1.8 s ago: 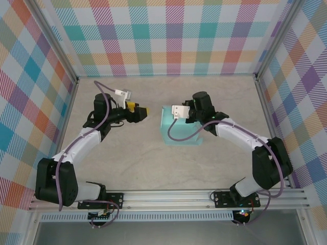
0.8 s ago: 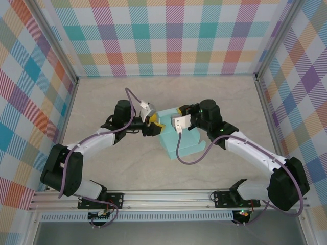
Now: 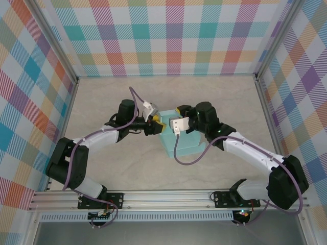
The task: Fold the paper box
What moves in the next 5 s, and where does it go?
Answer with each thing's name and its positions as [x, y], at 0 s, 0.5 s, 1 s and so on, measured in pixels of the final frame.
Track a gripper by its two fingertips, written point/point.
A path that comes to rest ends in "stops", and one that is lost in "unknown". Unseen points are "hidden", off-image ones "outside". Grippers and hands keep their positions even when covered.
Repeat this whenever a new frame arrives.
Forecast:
robot's right gripper: [177, 117]/[177, 110] [211, 100]/[216, 94] [202, 116]/[205, 111] [208, 111]/[213, 103] [200, 119]/[203, 109] [192, 122]/[196, 112] [200, 118]/[205, 109] [208, 115]/[214, 107] [197, 120]/[201, 112] [195, 120]/[198, 113] [192, 119]/[194, 113]

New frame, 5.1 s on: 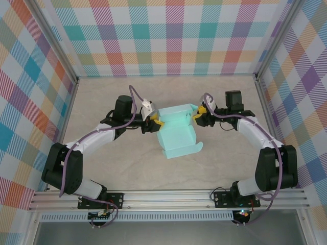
robot's right gripper: [192, 118]/[195, 112] [190, 117]/[193, 110] [190, 115]/[191, 110] [190, 112]/[193, 106] [191, 113]/[193, 106] [191, 124]/[195, 109] [196, 122]/[205, 107] [207, 114]/[220, 112] [198, 123]/[208, 113] [196, 125]/[206, 114] [192, 124]/[201, 113]

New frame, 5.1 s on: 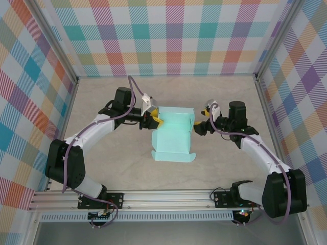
mint green paper box: [173, 135] [172, 138] [169, 142] [169, 141] [173, 128] [173, 122] [173, 119] [173, 117] [173, 118] [173, 119] [174, 124]
robot's left gripper: [163, 116]/[164, 123] [164, 119]/[164, 126] [164, 122]/[163, 128] [163, 121]/[163, 126] [157, 113]/[159, 118] [156, 110]/[159, 115] [154, 107]/[158, 112] [154, 108]/[158, 113] [154, 109]/[157, 113] [154, 110]/[158, 115] [156, 113]/[159, 118]
robot's right gripper: [192, 124]/[201, 113] [192, 130]/[201, 119] [191, 134]/[197, 123] [192, 133]/[201, 121] [194, 131]/[206, 123] [189, 123]/[198, 121] [193, 121]/[199, 121] [195, 112]/[202, 114] [190, 120]/[192, 121] [189, 115]/[192, 119] [194, 114]/[199, 114]

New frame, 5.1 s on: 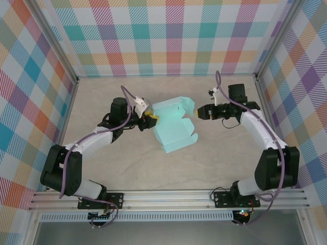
mint green paper box: [174, 125] [175, 127] [175, 126] [175, 126] [175, 126] [174, 126] [174, 126] [174, 127] [174, 128] [174, 128] [173, 132]
robot's right gripper: [196, 113]/[202, 112] [194, 115]/[200, 111] [189, 114]/[194, 109] [185, 114]/[189, 109] [184, 115]/[188, 109] [194, 115]/[203, 106] [194, 116]/[202, 108] [187, 117]/[193, 109] [183, 117]/[187, 110] [189, 119]/[195, 107] [197, 122]/[203, 113]

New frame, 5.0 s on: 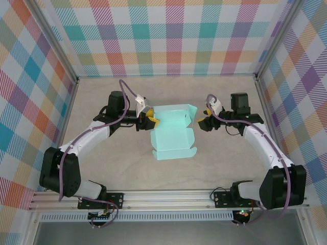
mint green paper box: [173, 132] [172, 132] [173, 130] [174, 128] [175, 127] [177, 127] [178, 133] [176, 141] stops
robot's left gripper: [159, 116]/[160, 122] [159, 116]/[160, 122] [159, 115]/[160, 121] [157, 113]/[159, 118] [159, 114]/[161, 119] [159, 114]/[163, 119] [156, 113]/[162, 120] [154, 113]/[163, 116] [163, 117]/[170, 120] [165, 116]/[172, 118] [169, 119]/[174, 120]
robot's right gripper: [197, 122]/[204, 113] [191, 120]/[194, 113] [187, 119]/[189, 114] [181, 117]/[184, 112] [178, 112]/[183, 109] [181, 109]/[182, 109] [180, 116]/[181, 115] [175, 125]/[177, 124] [175, 130]/[179, 125] [176, 127]/[181, 123] [176, 123]/[177, 122]

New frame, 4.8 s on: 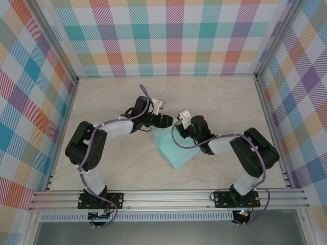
mint green paper box: [176, 144] [173, 141] [172, 141] [173, 142] [170, 139] [172, 137] [173, 138] stops
robot's left gripper: [167, 120]/[173, 122] [169, 119]/[173, 119] [168, 119]/[172, 120] [168, 120]/[172, 120] [166, 118]/[171, 118] [168, 116]/[172, 116] [168, 115]/[175, 116] [171, 107]/[178, 110] [171, 115]/[184, 124] [172, 117]/[182, 123] [174, 119]/[180, 124]
robot's right gripper: [176, 123]/[179, 121] [175, 120]/[176, 119] [175, 124]/[181, 120] [175, 127]/[180, 123] [174, 125]/[177, 123] [176, 121]/[179, 120] [178, 131]/[185, 127] [196, 121]/[204, 119] [200, 116]/[209, 115] [201, 115]/[209, 115] [200, 113]/[207, 112]

